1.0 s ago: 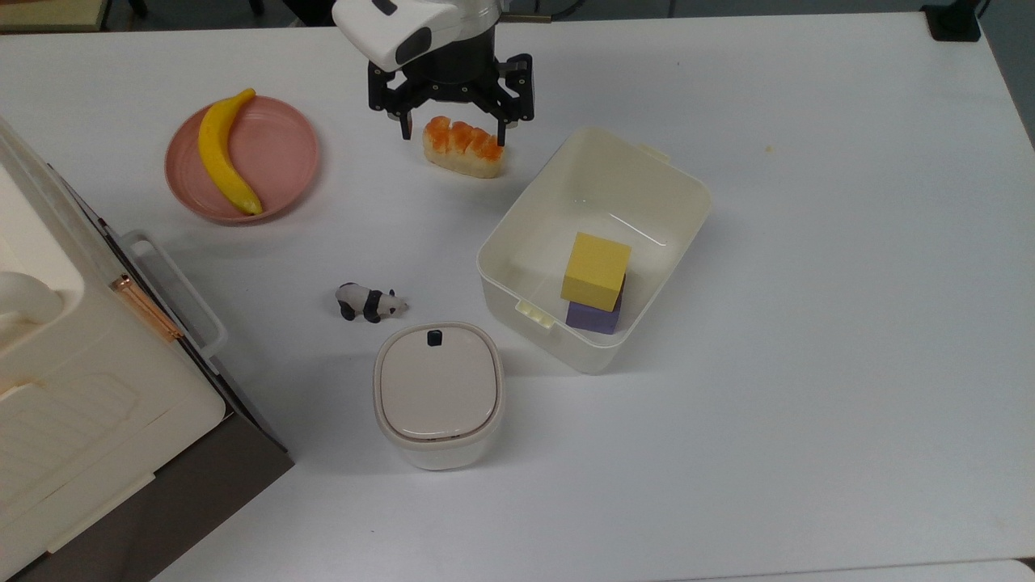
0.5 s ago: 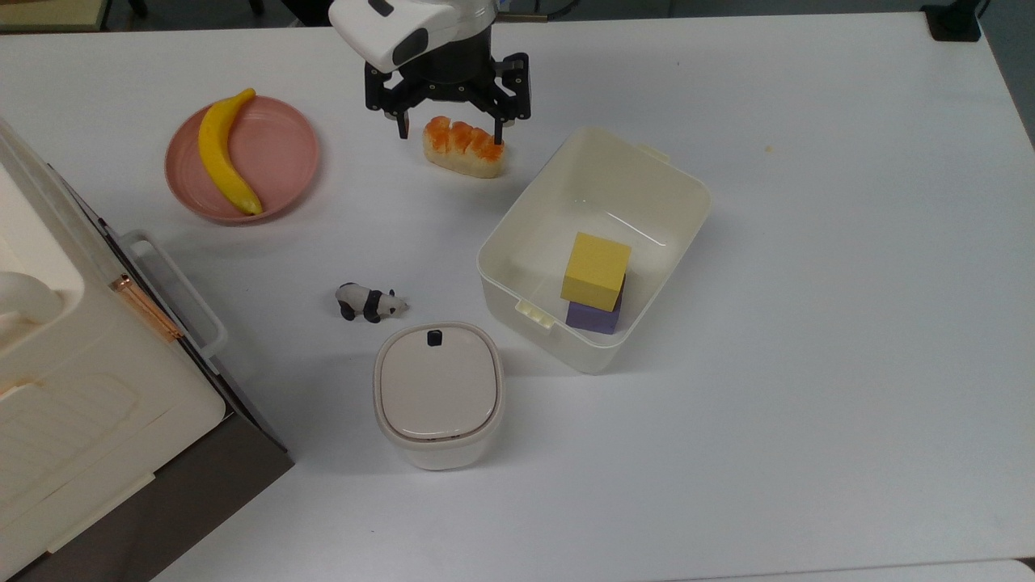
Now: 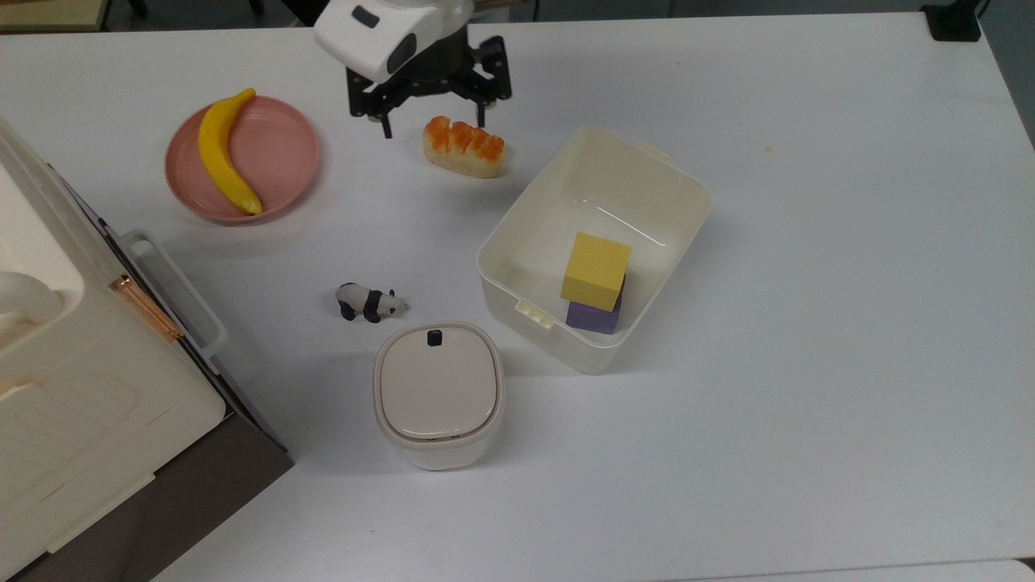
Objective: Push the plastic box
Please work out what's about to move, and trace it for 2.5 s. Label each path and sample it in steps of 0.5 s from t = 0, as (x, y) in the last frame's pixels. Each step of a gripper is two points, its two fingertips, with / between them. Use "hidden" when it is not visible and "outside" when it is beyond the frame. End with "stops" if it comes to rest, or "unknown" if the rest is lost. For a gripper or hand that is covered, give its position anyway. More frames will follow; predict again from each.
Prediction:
translucent plastic box: (593, 249) (593, 249) (594, 250) (607, 257) (644, 276) (649, 278)
yellow cube: (595, 272) (595, 272) (596, 272) (610, 279) (643, 299) (647, 300)
purple cube: (595, 304) (595, 304) (596, 304) (608, 311) (640, 331) (643, 334)
gripper: (395, 132)/(478, 124) (387, 153)/(444, 105) (450, 212)/(491, 158) (494, 246)/(532, 195) (528, 250)/(575, 206) (492, 222)/(548, 181)

